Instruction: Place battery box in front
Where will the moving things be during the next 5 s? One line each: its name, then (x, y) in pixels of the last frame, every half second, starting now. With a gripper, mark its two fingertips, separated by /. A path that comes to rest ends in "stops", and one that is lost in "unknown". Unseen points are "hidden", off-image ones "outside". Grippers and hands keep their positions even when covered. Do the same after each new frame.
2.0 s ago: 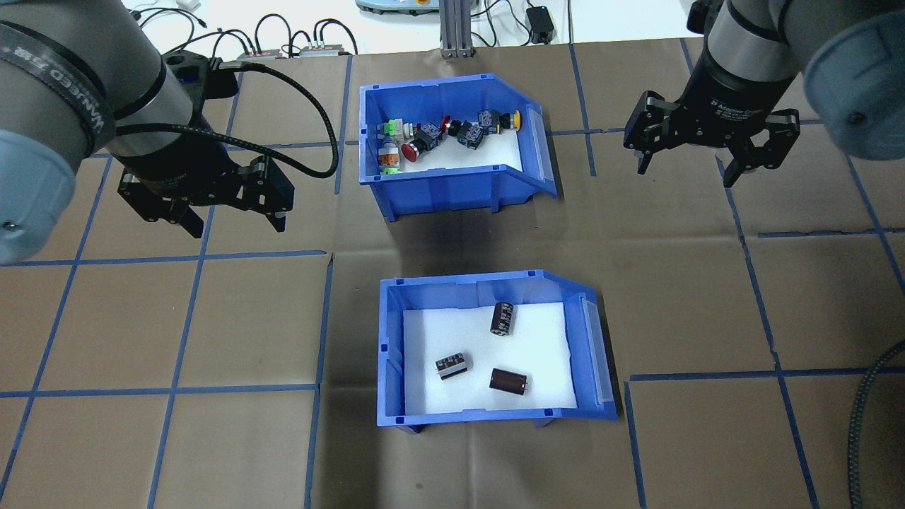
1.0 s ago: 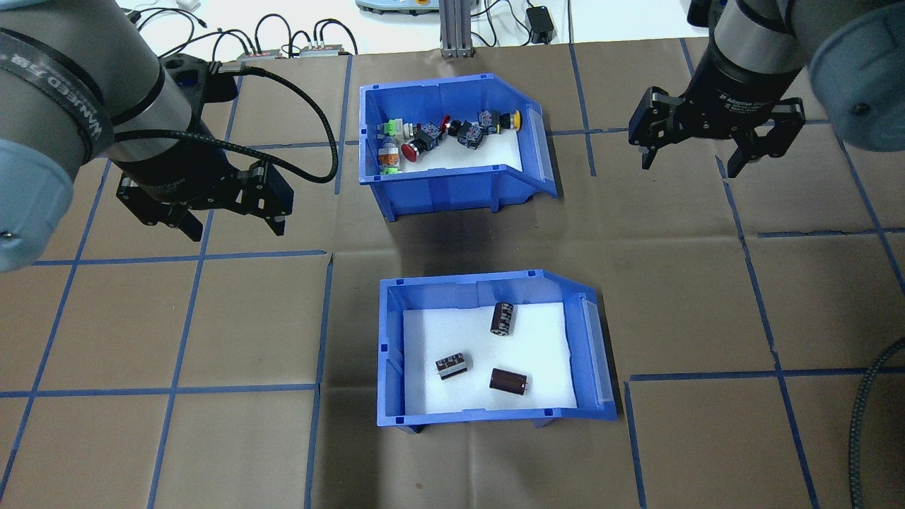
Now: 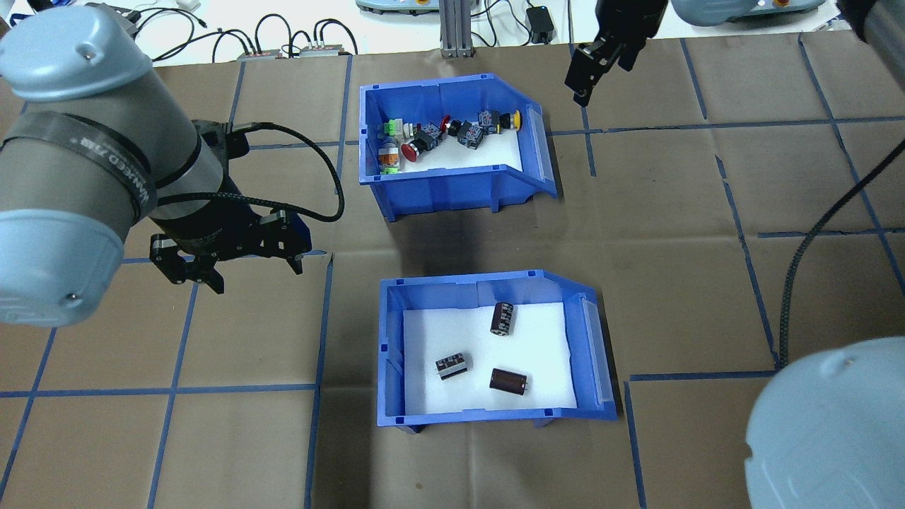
blue bin with push buttons: (455, 146) (455, 146) (455, 146) (455, 146) (455, 146) (456, 145) (458, 137) (513, 86) (638, 42) (744, 82) (755, 147)
blue bin with black batteries: (493, 348) (493, 348) (493, 348) (493, 348) (493, 348) (493, 348) (493, 348) (492, 348) (471, 329) (407, 256) (391, 182)
robot's left gripper: (226, 286)/(298, 269) (304, 377)/(348, 320) (402, 439)/(412, 369) (450, 471)/(448, 400) (458, 463)/(455, 394) (469, 455)/(467, 391) (478, 426)/(478, 420) (487, 424)/(487, 424) (465, 401)/(465, 401) (400, 327)/(400, 327) (381, 235)/(381, 235)
robot's right gripper: (581, 103)/(622, 70) (496, 101)/(520, 59) (430, 144)/(445, 98) (426, 186)/(429, 141) (427, 201)/(430, 160) (439, 182)/(439, 180) (447, 168)/(447, 168) (501, 117)/(501, 117) (633, 75)/(633, 75) (764, 109)/(764, 109) (775, 191)/(775, 191)

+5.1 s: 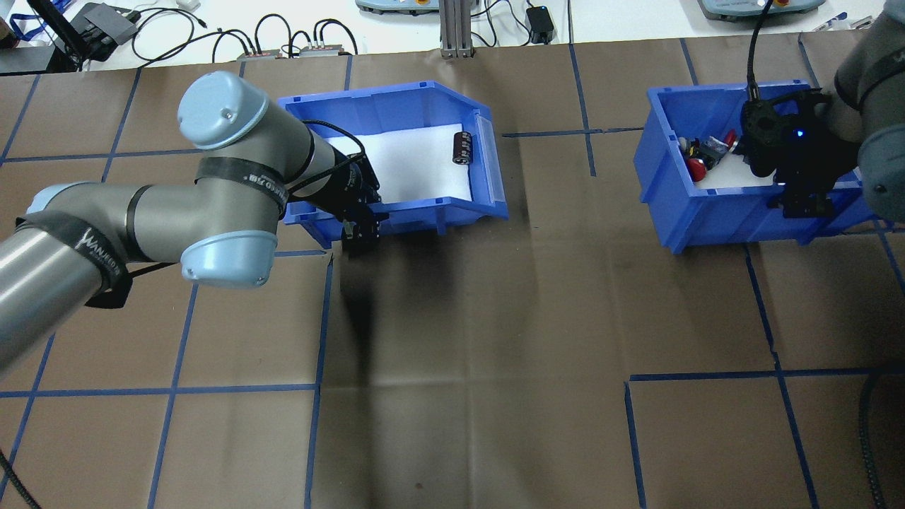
blue bin with push buttons: (754, 167) (741, 200) (700, 247) (679, 270) (639, 293) (597, 310) (540, 312) (519, 320) (516, 330) (519, 339) (519, 339)
blue bin with black batteries: (389, 161) (443, 145) (484, 153) (481, 150) (482, 158) stops
robot's left gripper: (389, 218)/(389, 218) (439, 192)/(439, 191) (477, 202)/(477, 201) (473, 210)/(476, 184) (464, 219)/(468, 171) (414, 223)/(429, 169) (289, 253)/(342, 203) (224, 249)/(305, 234) (225, 221)/(301, 234) stops
robot's right gripper: (772, 205)/(772, 205) (761, 237)/(761, 237) (722, 290)/(722, 290) (689, 317)/(689, 317) (641, 344)/(641, 344) (593, 368)/(593, 368) (534, 371)/(534, 371) (515, 382)/(515, 367) (503, 413)/(507, 347) (495, 412)/(504, 346) (515, 379)/(530, 311)

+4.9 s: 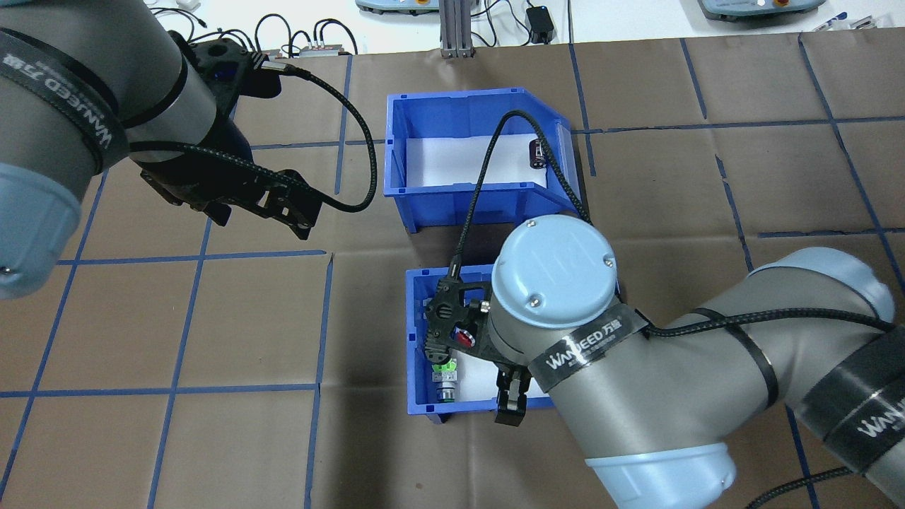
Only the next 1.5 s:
robot's right gripper: (506, 399)/(517, 330) (551, 296)/(590, 241) (608, 200)/(681, 187) (632, 180)/(711, 185)

